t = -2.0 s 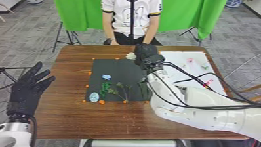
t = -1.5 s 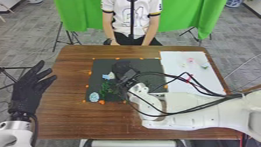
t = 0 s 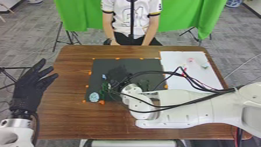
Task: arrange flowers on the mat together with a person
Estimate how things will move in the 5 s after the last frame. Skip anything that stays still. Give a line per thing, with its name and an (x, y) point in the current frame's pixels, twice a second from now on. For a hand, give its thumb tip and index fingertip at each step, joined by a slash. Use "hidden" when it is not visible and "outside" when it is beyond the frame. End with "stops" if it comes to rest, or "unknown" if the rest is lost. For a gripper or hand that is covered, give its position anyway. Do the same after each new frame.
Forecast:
small cream flower: (184, 66) (184, 66) hidden hidden hidden (184, 66) (184, 66) (148, 70) (138, 77) (127, 83) (124, 85)
left robot hand: (57, 75)/(53, 68) (56, 76)/(51, 69) (55, 78)/(50, 71) (53, 77)/(51, 72) (55, 80)/(50, 73) stops
right robot hand: (112, 85)/(108, 76) (115, 71)/(111, 61) (147, 59)/(142, 46) (168, 56)/(170, 47) (174, 72)/(177, 64) (179, 77)/(182, 69) (186, 82)/(190, 75) (188, 81)/(190, 74) (182, 76)/(185, 69) (175, 72)/(179, 64) (171, 67)/(174, 59)
human hand, with wristwatch on the left: outside outside outside outside (122, 45)/(119, 47) (128, 35)/(130, 40) (185, 68)/(189, 69) (148, 71)/(153, 71) (136, 57)/(137, 59) (124, 44)/(121, 48) (121, 44)/(118, 47)

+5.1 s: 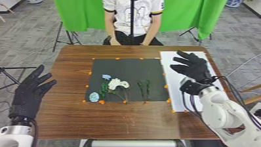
pale blue flower: hidden hidden hidden hidden (205, 65) hidden hidden (199, 67) (160, 62) (140, 68) (138, 77)
left robot hand: (56, 81)/(51, 74) (56, 81)/(51, 74) (57, 82)/(52, 75) (57, 81)/(53, 75) (57, 81)/(53, 74) (58, 80)/(53, 73) (59, 80)/(54, 73) (59, 80)/(54, 73) (60, 79)/(55, 73) stops
right robot hand: (170, 66)/(173, 58) (183, 70)/(186, 61) (194, 69)/(192, 57) (203, 70)/(195, 61) (205, 70)/(201, 62) (202, 70)/(200, 64) (200, 69)/(198, 64) (199, 68)/(197, 62) (161, 64)/(159, 59) (140, 70)/(138, 65) (138, 78)/(135, 73)

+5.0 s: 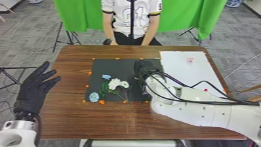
pink flower: (190, 60) (190, 60) (190, 60) (190, 60) (190, 60) (190, 60) (190, 60) (190, 60) (165, 77) (154, 86) (153, 87)
left robot hand: (60, 78)/(56, 71) (60, 78)/(55, 71) (60, 80)/(55, 73) (58, 80)/(54, 74) (56, 81)/(53, 75) (53, 81)/(48, 75) (53, 82)/(49, 76) (54, 83)/(49, 76) (55, 84)/(50, 77) stops
right robot hand: (138, 78)/(135, 73) (139, 79)/(136, 70) (142, 78)/(137, 65) (148, 69)/(146, 59) (155, 60)/(155, 52) (163, 76)/(164, 68) stops
human hand, with wristwatch on the left: outside outside outside outside outside (121, 38)/(120, 42) (172, 49)/(176, 48) (190, 61)/(194, 58) (163, 77)/(168, 76) (157, 77)/(155, 83) (127, 18)/(128, 24)

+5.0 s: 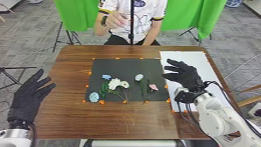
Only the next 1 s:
human hand, with wristwatch on the left: (127, 18)/(128, 24) (122, 45)/(119, 47) outside

